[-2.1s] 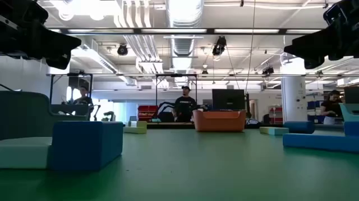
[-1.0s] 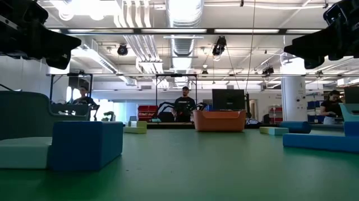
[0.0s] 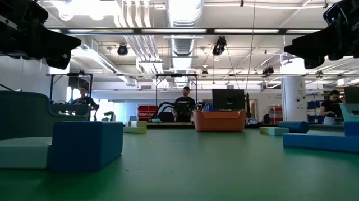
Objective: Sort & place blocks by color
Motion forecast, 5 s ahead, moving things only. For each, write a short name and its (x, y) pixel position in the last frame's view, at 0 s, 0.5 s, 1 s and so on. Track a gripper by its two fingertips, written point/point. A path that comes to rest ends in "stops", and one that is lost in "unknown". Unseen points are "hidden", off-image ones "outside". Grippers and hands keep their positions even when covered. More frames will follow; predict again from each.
robot's left gripper: (78, 46)/(78, 46) outside outside outside (137, 12)/(137, 12) (136, 70)/(136, 70) (126, 109)/(126, 109) (131, 116)/(126, 117) (137, 124)/(129, 126) (141, 126)/(133, 128) (140, 123)/(132, 125)
robot's right gripper: (294, 50)/(288, 55) (293, 42)/(287, 47) (293, 41)/(286, 46) (293, 41)/(286, 45) (293, 41)/(286, 45) (287, 40)/(283, 43) stops

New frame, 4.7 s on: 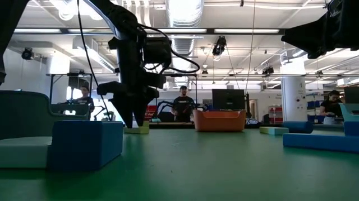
flat green block: (136, 131) (136, 131) (136, 131) (135, 131) (137, 115) (140, 72) (89, 80) (47, 87) hidden hidden hidden
robot's left gripper: (138, 125)/(130, 127) (143, 124)/(134, 126) (140, 128)/(132, 131) (137, 133)/(132, 134) (143, 114)/(138, 115) (146, 72)/(143, 72) (67, 69)/(59, 67) (58, 92)/(56, 92) (61, 91)/(57, 90) (148, 52)/(144, 52) outside

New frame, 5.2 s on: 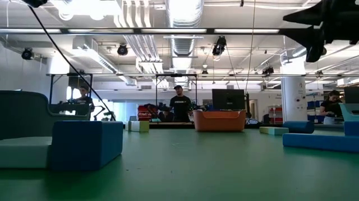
blue cylinder block: (298, 127) (298, 127) (298, 127) (298, 127) (299, 127) (299, 127) (298, 125) (296, 115) (288, 97) (292, 80) (326, 73)
robot's right gripper: (280, 25)/(279, 35) (269, 48)/(274, 54) (291, 85)/(299, 88) (291, 98)/(300, 100) (293, 113)/(303, 113) (295, 127)/(306, 124) (297, 127)/(302, 125) (292, 115)/(298, 115) (294, 102)/(301, 104) (286, 79)/(292, 82) (340, 71)/(350, 73)

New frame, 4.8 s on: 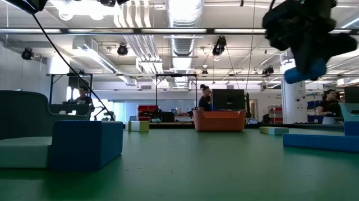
blue cylinder block: (305, 71) (358, 75) hidden hidden hidden hidden hidden hidden hidden hidden hidden
robot's left gripper: outside outside outside outside outside outside (146, 22)/(152, 15) (148, 37)/(155, 31) (148, 37)/(155, 30) (153, 32)/(157, 22) (153, 31)/(157, 23)
robot's right gripper: (306, 72)/(314, 75) outside outside outside outside (337, 68)/(351, 73) (291, 56)/(299, 59) (268, 39)/(276, 43) (269, 49)/(274, 53) (260, 62)/(269, 66) (265, 97)/(277, 98)

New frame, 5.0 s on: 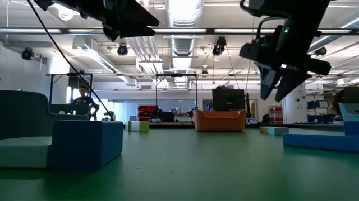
small teal block: (279, 131) (279, 131) (279, 131) (277, 131) (269, 117) (229, 90) (217, 109) hidden hidden hidden hidden
robot's left gripper: (153, 31)/(157, 23) (154, 28)/(157, 22) (153, 30)/(156, 25) (153, 31)/(156, 26) (153, 31)/(156, 27) (153, 32)/(156, 27) (152, 33)/(155, 29) (151, 35)/(154, 31) (149, 42)/(151, 39) (141, 58)/(138, 55) (143, 94)/(131, 96)
robot's right gripper: (265, 97)/(277, 98) (269, 114)/(287, 112) (271, 131)/(288, 127) (271, 131)/(279, 129) (262, 113)/(271, 113) (225, 88)/(233, 88) (214, 105)/(221, 105) (213, 109)/(223, 108) (221, 78)/(228, 77) (244, 67)/(248, 69) (246, 58)/(249, 61)

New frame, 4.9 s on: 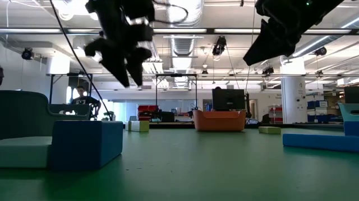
thick green block: (140, 126) (140, 126) (140, 126) (141, 124) (148, 92) (111, 67) (56, 67) (50, 96) (46, 119) hidden hidden
robot's left gripper: (139, 86)/(128, 87) (146, 114)/(136, 118) (146, 121)/(137, 124) (145, 127)/(139, 129) (160, 96)/(156, 98) (152, 40)/(149, 33) (73, 79)/(66, 75) (60, 111)/(50, 110) (61, 118)/(44, 117) (60, 103)/(44, 100) (81, 85)/(67, 80)
robot's right gripper: (246, 57)/(249, 60) (246, 61)/(249, 64) (246, 61)/(248, 63) (246, 62)/(249, 64) (247, 60)/(248, 61) (244, 39)/(243, 41) (245, 32)/(243, 35) (247, 34)/(244, 38) stops

